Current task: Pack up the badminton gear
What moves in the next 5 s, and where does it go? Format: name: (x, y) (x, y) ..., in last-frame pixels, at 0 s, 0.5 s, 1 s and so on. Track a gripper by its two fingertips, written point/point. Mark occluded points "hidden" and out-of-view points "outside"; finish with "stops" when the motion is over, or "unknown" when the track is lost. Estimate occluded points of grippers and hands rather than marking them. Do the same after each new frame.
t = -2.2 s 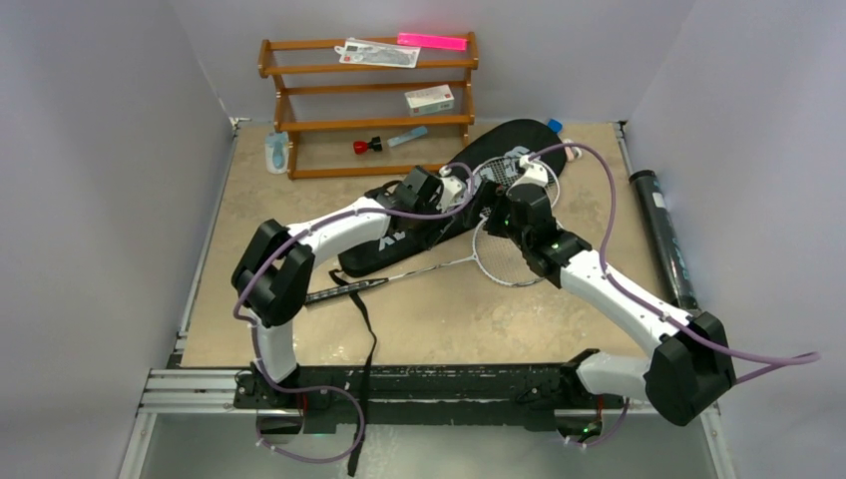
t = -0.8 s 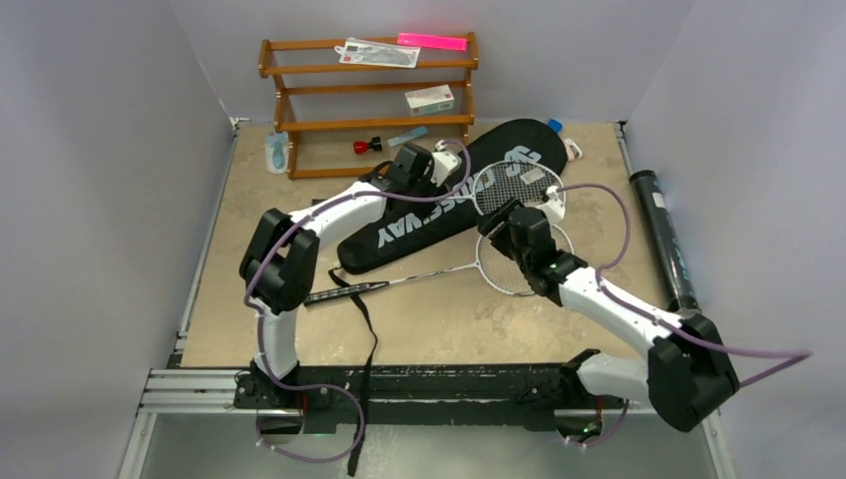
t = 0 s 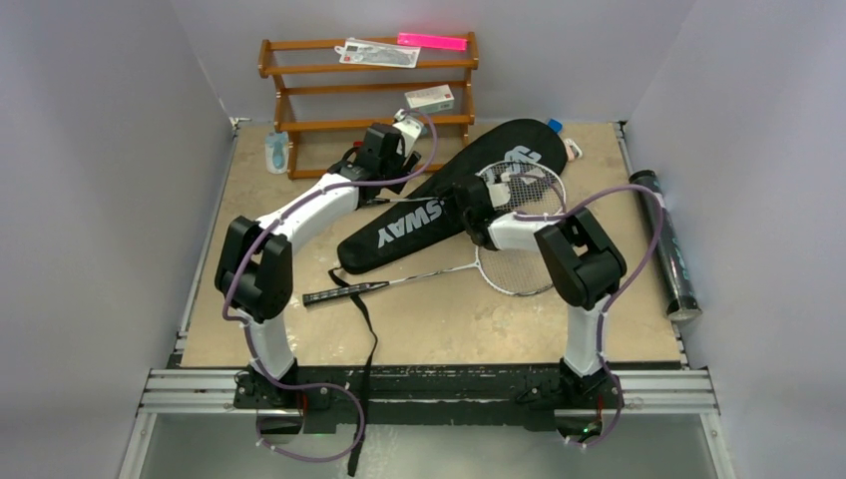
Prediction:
white badminton racket with black grip: (465, 195) (465, 195) (465, 187) (488, 187) (517, 190) (539, 197) (536, 214) (533, 229) stops
robot's left gripper: (371, 161)/(397, 176) (372, 158)/(397, 173) (372, 155)/(398, 170) (372, 152)/(399, 168) (389, 161)/(413, 178) (427, 194)/(442, 213) (440, 224)/(450, 240) (435, 226)/(444, 242) (431, 225)/(434, 231) (429, 220)/(433, 226) (435, 223)/(439, 231)
robot's right gripper: (438, 191)/(446, 205) (439, 191)/(443, 204) (438, 190)/(438, 192) (455, 187)/(455, 187) (487, 208)/(487, 209) (506, 223)/(506, 224) (514, 240)/(514, 240) (508, 262)/(508, 262) stops

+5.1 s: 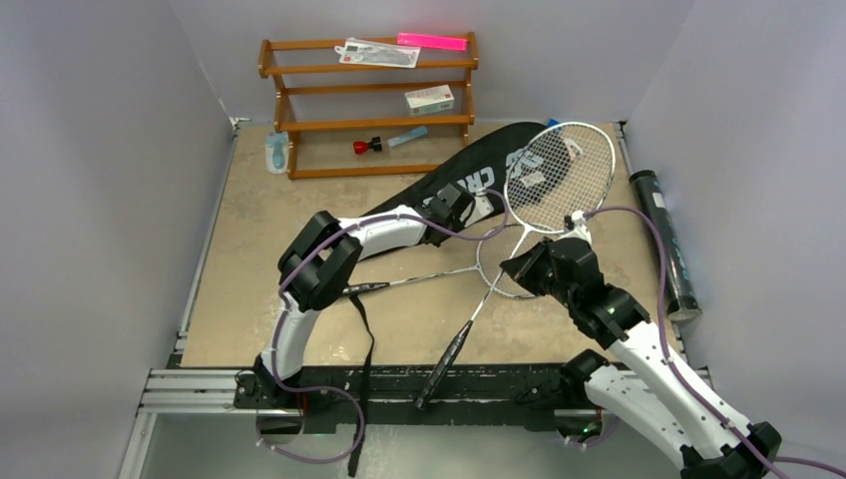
white badminton racket with black grip: (527, 232) (527, 231) (528, 230) (528, 231) (524, 239) (516, 265) (481, 284) (475, 281) (479, 286) (469, 297) (460, 260)
robot's left gripper: (434, 225)/(438, 232) (431, 223)/(433, 227) (430, 221)/(432, 224) (430, 223)/(433, 228) (430, 221)/(431, 222) (425, 211)/(426, 212) (431, 210)/(432, 211) (434, 205)/(435, 207) (433, 204)/(434, 205) (436, 206)/(437, 207) (442, 206)/(443, 207)
robot's right gripper: (504, 264)/(504, 264) (504, 264)/(504, 264) (505, 263)/(505, 263) (505, 264)/(505, 264) (502, 268)/(502, 268) (499, 290)/(499, 291) (469, 305)/(469, 305) (458, 300)/(458, 300) (466, 315)/(466, 315) (457, 325)/(457, 325) (448, 280)/(448, 280)

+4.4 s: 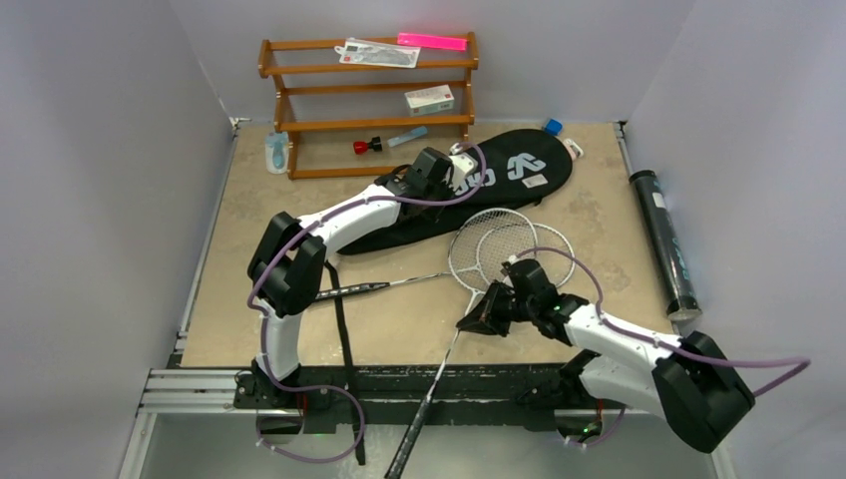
white badminton racket with black grip: (471, 302) (457, 268) (470, 227) (472, 207) (478, 191) (476, 190) (476, 194) (480, 186) (485, 178) (490, 177) (494, 177)
robot's left gripper: (435, 206)/(437, 207) (441, 205)/(442, 207) (442, 207)/(444, 208) (450, 211)/(451, 212) (450, 212)/(451, 214) (451, 214)/(452, 215) (453, 219)/(454, 220) (452, 219)/(453, 220) (456, 217)/(457, 218) (436, 205)/(447, 215) (412, 200)/(429, 221)
robot's right gripper: (458, 326)/(458, 326) (445, 287)/(445, 287) (457, 245)/(458, 245) (462, 227)/(462, 227) (468, 204)/(468, 205) (464, 205)/(471, 216) (439, 248)/(445, 255) (426, 257)/(430, 261) (436, 228)/(439, 232) (443, 226)/(445, 230) (449, 230)/(452, 233)

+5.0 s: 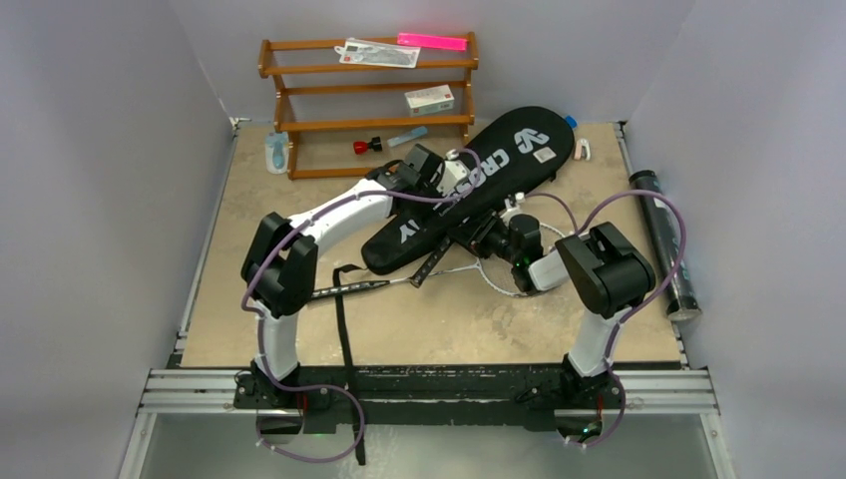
white badminton racket with black grip: (494, 177) (496, 177) (498, 176) (498, 176) (498, 177) (497, 170) (501, 167) (508, 159) (515, 150) stops
black Crossway racket bag: (475, 184) (475, 183) (475, 183) (475, 183) (480, 184) (482, 182) (488, 178) (495, 167) (502, 156) stops
robot's left gripper: (413, 200)/(430, 221) (423, 211)/(438, 234) (427, 223)/(437, 238) (428, 223)/(429, 225) (441, 220)/(442, 221) (448, 219)/(449, 220) (455, 222)/(456, 223) (472, 240)/(473, 240) (430, 212)/(442, 223) (419, 193)/(434, 209) (424, 196)/(436, 209)
robot's right gripper: (450, 230)/(453, 234) (452, 227)/(455, 231) (453, 228)/(456, 232) (453, 229)/(457, 232) (452, 232)/(456, 235) (446, 222)/(449, 226) (451, 216)/(453, 220) (456, 200)/(458, 204) stops

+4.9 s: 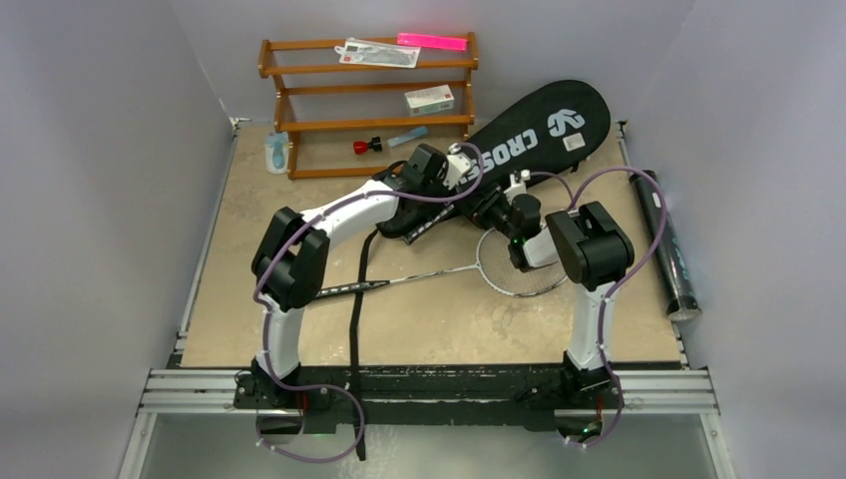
white badminton racket with black grip: (516, 150) (513, 151) (512, 154) (510, 160) (503, 176) (504, 179) stops
black Crossway racket bag: (502, 155) (500, 155) (502, 159) (502, 167) (494, 184) stops
robot's left gripper: (423, 196)/(437, 210) (426, 206)/(427, 208) (434, 208)/(436, 209) (448, 224)/(449, 224) (444, 226)/(445, 227) (428, 221)/(429, 222) stops
robot's right gripper: (452, 199)/(455, 202) (451, 200)/(453, 203) (451, 200)/(454, 204) (450, 199)/(453, 203) (436, 202)/(443, 211) (433, 212)/(446, 226) (433, 217)/(439, 223) (431, 209)/(445, 222) (436, 214)/(448, 226) (443, 221)/(445, 224) (454, 211)/(455, 212)

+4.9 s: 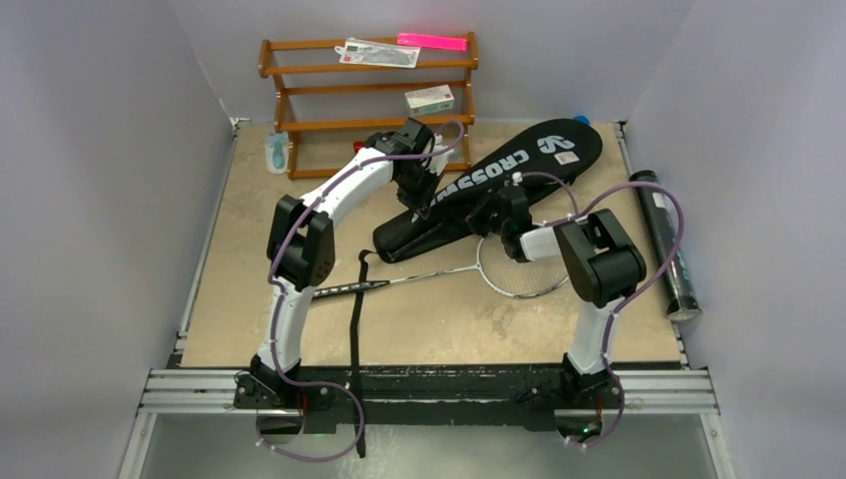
robot's right gripper: (452, 213)/(453, 214) (452, 202)/(453, 203) (446, 211)/(447, 212) (439, 208)/(440, 209) (439, 217)/(440, 218) (415, 240)/(415, 240) (401, 250)/(401, 250) (416, 228)/(416, 228) (427, 223)/(428, 223) (437, 238)/(443, 243) (455, 272)/(470, 294)

